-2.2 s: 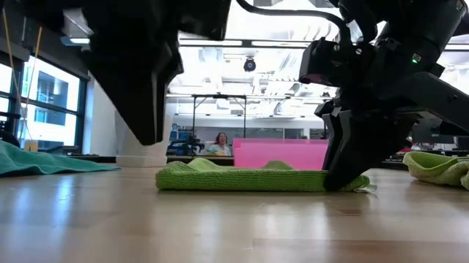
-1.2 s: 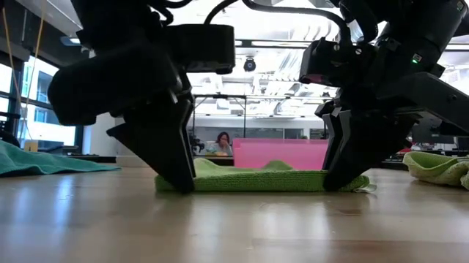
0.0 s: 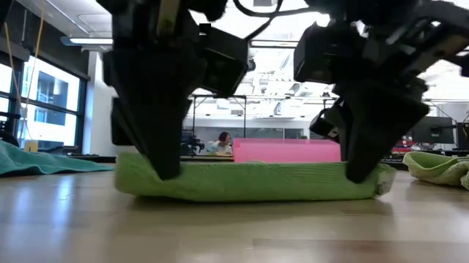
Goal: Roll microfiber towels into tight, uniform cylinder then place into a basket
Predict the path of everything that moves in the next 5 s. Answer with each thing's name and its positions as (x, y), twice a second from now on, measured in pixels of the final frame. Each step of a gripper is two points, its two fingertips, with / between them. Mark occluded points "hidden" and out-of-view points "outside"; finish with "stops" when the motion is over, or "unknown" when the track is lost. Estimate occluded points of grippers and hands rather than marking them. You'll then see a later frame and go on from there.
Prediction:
green microfiber towel: (254, 180) (232, 177) (219, 177) (216, 175) (205, 177) (191, 180) (186, 180) (187, 177) (188, 175) (188, 178) (188, 181)
robot's left gripper: (175, 155)/(175, 154) (162, 156)/(163, 156) (149, 169)/(149, 169) (146, 180)/(146, 180) (146, 182)/(146, 182) (146, 176)/(146, 176) (137, 159)/(137, 159) (102, 133)/(101, 134) (122, 64)/(118, 56) (138, 118)/(128, 109) (103, 171)/(91, 171)
robot's right gripper: (348, 179)/(348, 179) (317, 172)/(317, 172) (293, 168)/(292, 168) (292, 138)/(282, 136) (292, 159)/(280, 151) (281, 193)/(272, 183) (293, 204)/(292, 204) (296, 206)/(296, 206) (299, 198)/(298, 199) (293, 195)/(293, 196) (289, 195)/(289, 195)

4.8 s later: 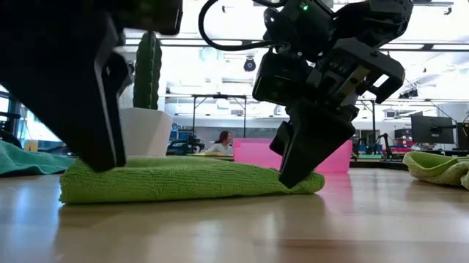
green microfiber towel: (188, 180) (188, 182) (188, 182) (189, 181) (189, 180) (188, 180) (186, 181) (180, 179) (187, 176) (206, 174) (226, 174)
robot's left gripper: (123, 150)/(115, 151) (107, 178)/(106, 178) (104, 190)/(103, 191) (97, 196)/(96, 196) (100, 196)/(100, 197) (101, 197)/(100, 197) (102, 196)/(102, 197) (93, 180)/(92, 180) (80, 175)/(80, 175) (138, 168)/(137, 168) (154, 167)/(155, 167)
robot's right gripper: (289, 195)/(289, 195) (284, 191)/(284, 191) (284, 185)/(282, 186) (323, 149)/(298, 144) (304, 170)/(283, 162) (313, 194)/(274, 178) (293, 193)/(281, 188) (296, 170)/(295, 170) (266, 173)/(266, 173) (290, 173)/(290, 173) (307, 181)/(306, 181)

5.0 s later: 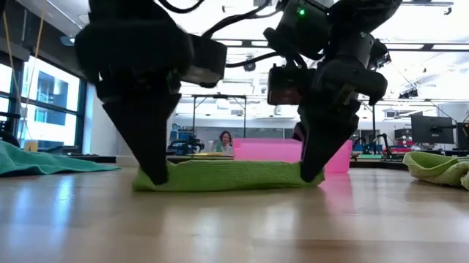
green microfiber towel: (228, 175) (193, 159) (183, 161) (174, 164) (169, 167) (169, 169) (165, 173) (160, 176) (168, 176) (177, 175) (185, 174)
robot's left gripper: (156, 168)/(156, 169) (131, 128)/(132, 128) (102, 159)/(102, 159) (100, 161)/(101, 161) (97, 161)/(97, 161) (95, 162)/(96, 162) (92, 162)/(93, 162) (97, 162)/(97, 162) (106, 161)/(103, 161) (106, 132)/(94, 124) (127, 101)/(124, 98)
robot's right gripper: (307, 182)/(307, 182) (275, 154)/(274, 155) (245, 168)/(245, 169) (244, 167)/(244, 168) (262, 120)/(250, 121) (244, 152)/(236, 145) (260, 169)/(239, 155) (262, 202)/(246, 188) (263, 203)/(262, 203) (267, 205)/(267, 205) (292, 190)/(292, 191)

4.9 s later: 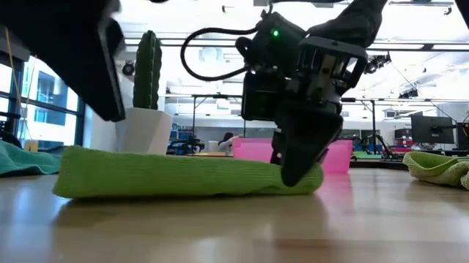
green microfiber towel: (185, 175) (187, 174) (189, 173) (189, 172) (196, 173) (262, 172) (331, 175) (328, 175) (323, 175) (318, 175) (311, 176)
robot's left gripper: (127, 105)/(124, 102) (144, 115)/(138, 119) (127, 158)/(123, 166) (99, 172)/(99, 172) (119, 172)/(119, 172) (228, 172)/(228, 172) (239, 175)/(238, 176) (228, 179)/(227, 180) (227, 181)/(227, 181) (224, 183)/(224, 183) (215, 182)/(215, 181)
robot's right gripper: (295, 193)/(294, 194) (285, 173)/(285, 175) (285, 174)/(284, 175) (274, 176)/(273, 181) (276, 157)/(273, 161) (307, 162)/(303, 160) (328, 115)/(328, 115) (395, 125)/(359, 123) (426, 178)/(373, 165) (404, 206)/(373, 195) (397, 194)/(394, 195)

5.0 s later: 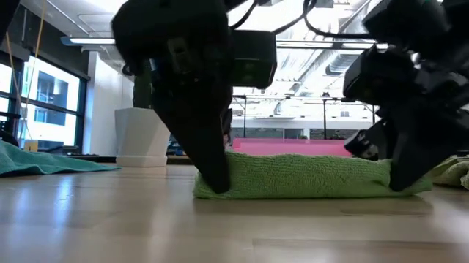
green microfiber towel: (311, 176) (300, 174) (298, 171) (292, 171) (294, 173) (295, 165) (294, 167) (288, 178) (286, 175) (284, 172) (284, 171)
robot's left gripper: (215, 182)/(215, 181) (212, 173)/(213, 172) (218, 135)/(221, 132) (205, 154)/(208, 152) (194, 178)/(197, 177) (193, 181)/(197, 179) (195, 181)/(198, 179) (195, 181)/(198, 179) (198, 181)/(201, 179) (198, 171)/(199, 170) (165, 151)/(165, 150)
robot's right gripper: (397, 194)/(394, 195) (378, 188)/(378, 189) (383, 189)/(382, 190) (371, 189)/(370, 190) (370, 181)/(366, 184) (387, 94)/(357, 105) (364, 143)/(341, 139) (359, 183)/(341, 175) (375, 194)/(346, 184) stops

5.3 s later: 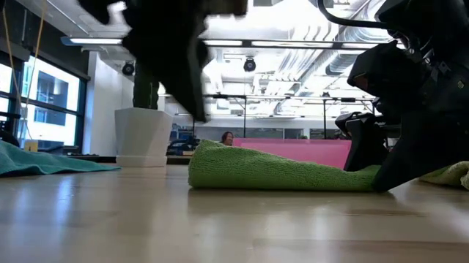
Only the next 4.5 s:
green microfiber towel: (284, 171) (284, 174) (287, 174) (289, 175) (296, 174) (305, 172) (304, 169) (283, 171) (276, 170) (273, 169)
robot's left gripper: (211, 109)/(207, 106) (226, 143)/(223, 152) (212, 176)/(212, 185) (209, 177)/(209, 177) (207, 182)/(207, 182) (206, 179)/(207, 179) (207, 149)/(210, 147) (190, 165)/(195, 163) (184, 182)/(189, 181) (177, 182)/(182, 181)
robot's right gripper: (375, 194)/(347, 187) (373, 192)/(345, 185) (372, 191)/(345, 185) (366, 189)/(344, 185) (371, 190)/(370, 191) (381, 166)/(380, 168) (380, 173)/(379, 174) (347, 176)/(347, 177) (345, 170)/(340, 174) (392, 102)/(359, 107)

